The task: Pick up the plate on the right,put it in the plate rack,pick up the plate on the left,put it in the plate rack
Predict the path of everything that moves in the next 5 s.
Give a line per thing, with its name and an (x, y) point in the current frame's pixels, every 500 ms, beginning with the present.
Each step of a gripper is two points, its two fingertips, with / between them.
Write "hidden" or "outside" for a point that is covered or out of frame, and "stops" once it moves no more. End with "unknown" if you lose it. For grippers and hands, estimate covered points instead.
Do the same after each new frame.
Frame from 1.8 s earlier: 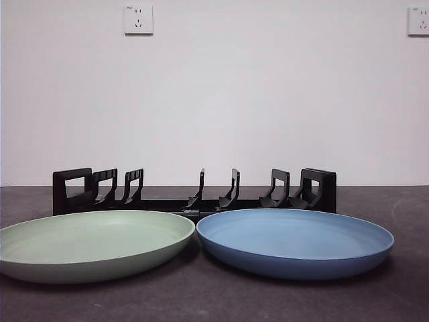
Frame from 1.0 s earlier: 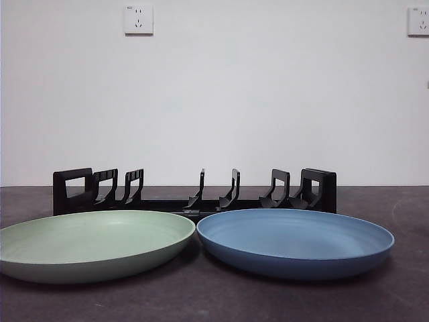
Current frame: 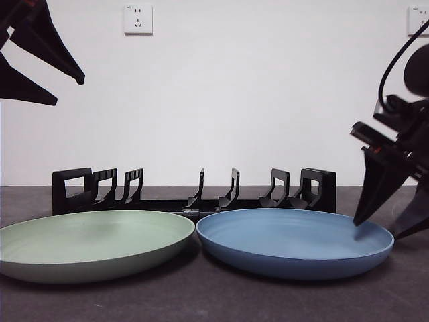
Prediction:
blue plate: (295, 242) (301, 224) (300, 202) (299, 187) (288, 179) (245, 97) (168, 62) (131, 105) (123, 143) (123, 150) (124, 152)
left gripper: (82, 81)/(56, 102) (101, 70)/(80, 93) (183, 136)/(171, 153) (234, 181)/(228, 196) (251, 184)/(245, 199) outside (145, 19)/(143, 25) (137, 58)/(135, 63) (132, 101)/(130, 106) outside outside
right gripper: (356, 223)/(391, 239) (370, 226)/(379, 230) (372, 199)/(381, 204) (373, 178)/(382, 183) (358, 147)/(383, 156) (359, 65)/(392, 78) (370, 29)/(398, 42) (370, 30)/(398, 43) (368, 33)/(396, 46) (292, 96)/(318, 114) (209, 175)/(235, 195)

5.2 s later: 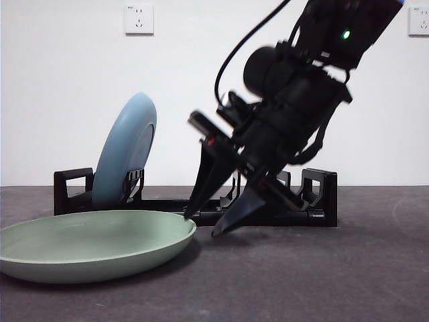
green plate: (92, 246) (94, 243) (175, 168) (237, 136) (262, 140) (328, 142) (284, 80) (228, 87) (228, 137) (230, 156) (231, 156)
left gripper: outside outside (131, 7)/(117, 15) (232, 69)/(220, 86) (275, 156)/(270, 176) (366, 122)/(354, 139) (314, 14)/(309, 23) (241, 41)/(238, 46) (243, 99)/(236, 105) (225, 68)/(208, 77) (145, 13)/(124, 22)
right gripper: (186, 217)/(213, 235) (187, 243)/(199, 242) (258, 161)/(268, 160) (313, 127)/(323, 125) (325, 116)/(338, 117) (344, 78)/(374, 95) (398, 24)/(428, 37) (400, 24)/(428, 37) (399, 25)/(428, 39) (388, 24)/(413, 37) (375, 23)/(391, 34)

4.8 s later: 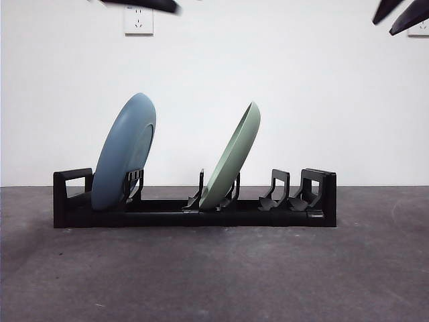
left gripper: (200, 0)/(179, 10) (78, 29)/(57, 37) (17, 52)/(0, 61) outside outside outside outside outside outside outside outside

